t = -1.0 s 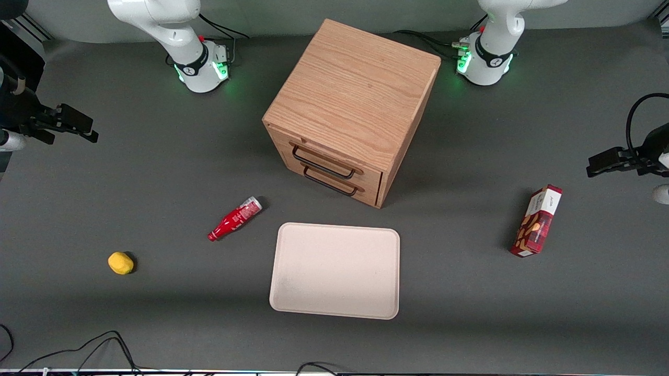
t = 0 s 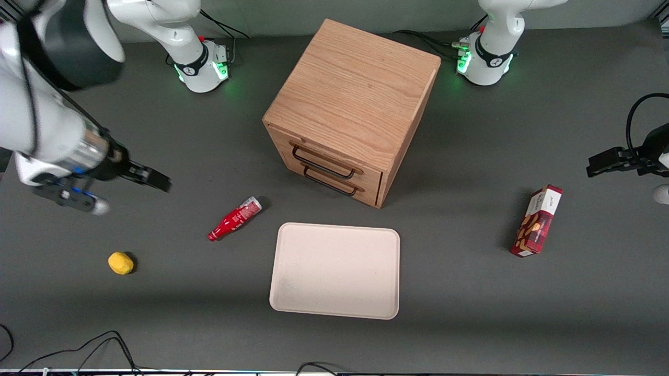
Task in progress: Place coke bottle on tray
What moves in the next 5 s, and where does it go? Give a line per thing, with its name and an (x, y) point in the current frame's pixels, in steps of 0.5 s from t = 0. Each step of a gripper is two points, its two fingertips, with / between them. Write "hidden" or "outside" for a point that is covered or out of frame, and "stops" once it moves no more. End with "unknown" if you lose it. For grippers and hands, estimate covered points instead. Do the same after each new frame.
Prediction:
red coke bottle: (236, 218) (236, 218) (236, 218) (236, 218) (236, 218) (233, 218) (226, 225) (207, 232) (242, 256) (277, 263) (290, 268)
gripper: (131, 176)/(165, 186) (196, 201)/(218, 222) (220, 205)/(236, 228) (231, 206)/(244, 228) (230, 204)/(243, 225) (234, 211)/(242, 223) (225, 219)/(235, 232) (200, 227)/(216, 238) (239, 256)/(258, 260) (275, 264)/(291, 266) (285, 266)/(300, 269)

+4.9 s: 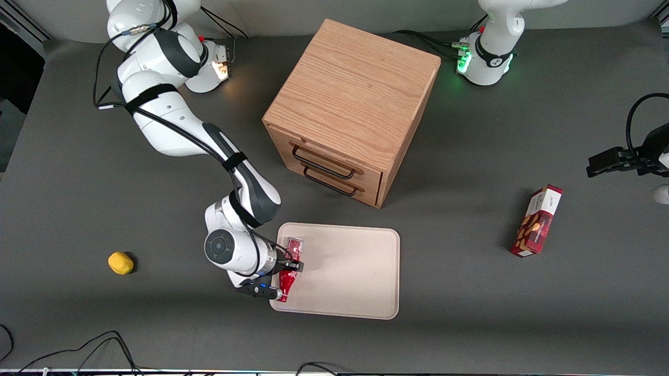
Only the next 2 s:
red coke bottle: (290, 267) (295, 270) (300, 271) (304, 271) (308, 272)
gripper: (285, 265)/(300, 268) (279, 268)/(304, 272) (259, 270)/(287, 276) (156, 250)/(190, 254) (77, 191)/(115, 193)

